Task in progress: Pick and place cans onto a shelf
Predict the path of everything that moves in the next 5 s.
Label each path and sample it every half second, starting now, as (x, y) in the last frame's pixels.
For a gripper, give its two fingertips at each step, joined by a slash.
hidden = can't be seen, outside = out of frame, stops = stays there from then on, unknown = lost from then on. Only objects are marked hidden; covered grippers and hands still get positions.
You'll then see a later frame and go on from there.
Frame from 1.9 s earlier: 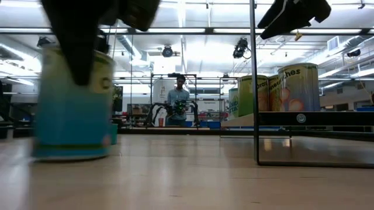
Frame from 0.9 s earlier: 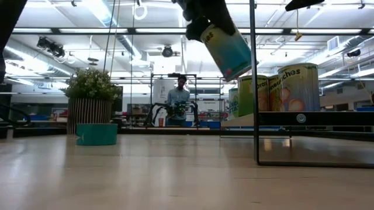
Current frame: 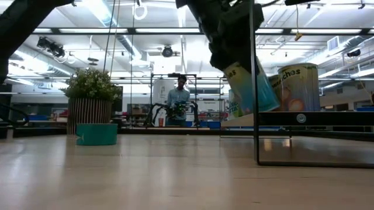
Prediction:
green can with smiley face: hidden hidden hidden hidden hidden hidden hidden hidden (92, 97) (143, 77) (210, 56)
robot's left gripper: (246, 84)/(256, 75) (248, 83)/(260, 72) (249, 67)/(257, 71) (200, 47)/(200, 43) (150, 66)/(135, 54) outside outside outside (30, 118)/(0, 100) (158, 94)/(161, 81) (209, 67)/(217, 48)
robot's right gripper: outside/(286, 4) outside/(286, 4) outside/(286, 4) outside/(286, 5) outside/(286, 11) outside/(283, 3) outside outside outside outside/(276, 5) outside/(277, 8)

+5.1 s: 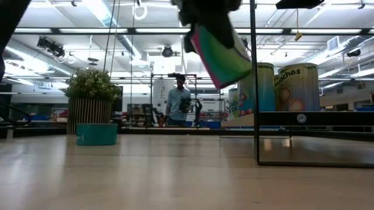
blue and yellow cherries can: (256, 90) (256, 90) (256, 90) (256, 90) (256, 90) (257, 90) (257, 89) (257, 89) (257, 88) (257, 87) (260, 83)
green can with smiley face: (221, 54) (252, 75) (265, 78) (267, 77) (269, 76) (271, 75) (276, 78) (276, 78) (280, 77) (283, 76) (286, 76)
wooden shelf with black metal frame: (297, 111) (297, 111) (297, 111) (298, 111) (298, 111) (299, 111) (300, 111) (300, 111) (301, 111) (302, 111) (305, 113)
peaches can: (299, 89) (299, 89) (299, 89) (299, 88) (299, 88) (300, 88) (300, 88) (300, 88) (302, 86) (303, 85) (308, 81)
robot's left gripper: (222, 67)/(231, 47) (247, 88)/(262, 72) (261, 89)/(277, 73) (266, 87)/(284, 69) (267, 86)/(283, 68) (268, 85)/(283, 67) (267, 86)/(286, 63) (254, 79)/(268, 56) (248, 70)/(262, 67) (271, 50)/(283, 49) (284, 45)/(298, 42)

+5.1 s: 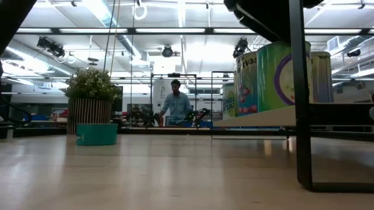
green can with smiley face: (285, 76) (285, 76) (285, 76) (285, 76) (285, 76) (285, 76) (285, 76) (285, 76) (285, 76) (294, 75) (294, 75)
short teal tuna can: (96, 134) (96, 134) (96, 134) (96, 134) (96, 134) (101, 134) (148, 119) (205, 99) (263, 79) (280, 73) (288, 68)
robot's left gripper: (283, 45)/(298, 42) (238, 16)/(236, 3) (159, 58)/(152, 58) (92, 99)/(50, 109) (77, 124)/(50, 133) (102, 140)/(89, 145) (109, 137)/(102, 134) (215, 95)/(219, 63) (262, 103)/(260, 93) (280, 100)/(277, 92) (274, 104)/(287, 84)

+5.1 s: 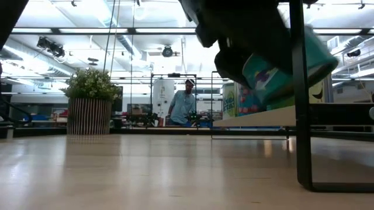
short teal tuna can: (289, 67) (292, 73) (294, 80) (289, 83) (289, 84) (289, 85) (292, 84) (309, 82) (334, 80) stops
robot's left gripper: (281, 101)/(296, 73) (288, 96)/(310, 59) (284, 100)/(307, 57) (283, 101)/(300, 69) (293, 89)/(314, 52) (253, 69)/(253, 26) (229, 90)/(222, 94) (249, 79)/(258, 86) (250, 75)/(258, 82) (219, 54)/(220, 55) (217, 37)/(223, 30)
robot's right gripper: outside outside outside outside outside outside outside outside outside/(279, 4) (339, 12)/(289, 15) (327, 53)/(285, 29)

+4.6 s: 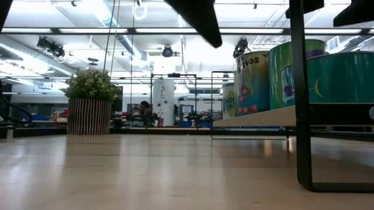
green can with smiley face: (298, 75) (290, 75) (281, 76) (276, 76) stops
robot's left gripper: (219, 49)/(220, 49) (217, 35)/(223, 27) (216, 31)/(222, 21) (214, 25)/(216, 14) (197, 32)/(196, 23) (177, 10)/outside (155, 17)/outside (131, 40)/(133, 24) (109, 44)/(112, 29) (94, 46)/(98, 33) (94, 42)/(98, 32)
robot's right gripper: (333, 20)/(287, 16) (324, 59)/(284, 31) (301, 63)/(268, 30) outside outside outside/(316, 4) outside outside outside/(305, 13) outside/(299, 15) (297, 20)/(291, 30)

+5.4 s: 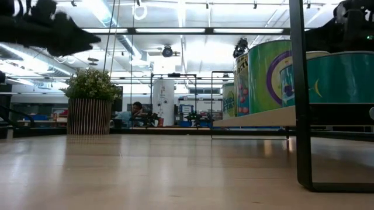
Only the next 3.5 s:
robot's left gripper: (94, 46)/(102, 39) (95, 52)/(104, 46) (104, 54)/(100, 52) stops
robot's right gripper: (289, 38)/(286, 44) (288, 52)/(285, 59) (286, 59)/(290, 63) stops

